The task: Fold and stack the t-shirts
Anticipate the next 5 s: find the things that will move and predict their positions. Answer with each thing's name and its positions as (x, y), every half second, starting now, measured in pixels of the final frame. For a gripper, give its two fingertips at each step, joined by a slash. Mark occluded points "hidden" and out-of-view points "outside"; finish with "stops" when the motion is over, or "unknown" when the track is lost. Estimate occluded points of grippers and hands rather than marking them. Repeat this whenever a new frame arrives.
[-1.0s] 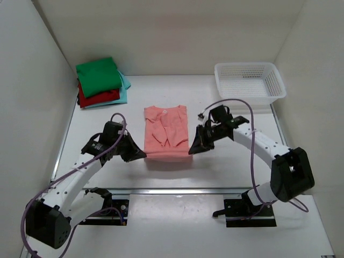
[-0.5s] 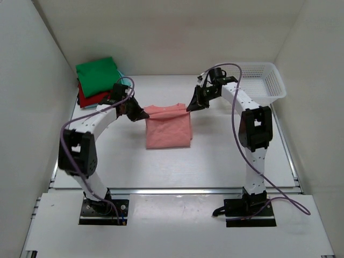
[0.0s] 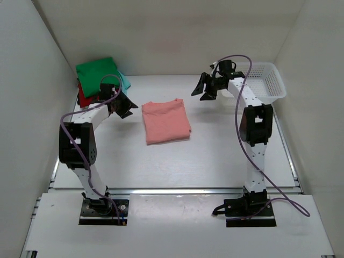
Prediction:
pink t-shirt: (166, 121) (166, 121) (167, 122) (155, 117) (123, 74) (106, 76) (102, 75) (97, 74) (95, 79) stops
robot's left gripper: (133, 113)/(138, 107) (142, 124)/(151, 120) (149, 123)/(149, 123) (142, 109)/(142, 109) (114, 63)/(114, 63) (86, 72)/(86, 72) (82, 71)/(82, 71) (78, 69)/(78, 69) (65, 67)/(76, 58) (95, 98)/(108, 88) (118, 120)/(134, 115)
robot's right gripper: (192, 95)/(199, 100) (198, 92)/(205, 94) (209, 85)/(215, 88) (217, 85)/(222, 88) (219, 102)/(225, 105) (214, 107)/(220, 110) (209, 103)/(215, 105) (208, 100)/(213, 102) (205, 102)/(210, 105) (206, 99)/(219, 107) (218, 114)/(233, 123)

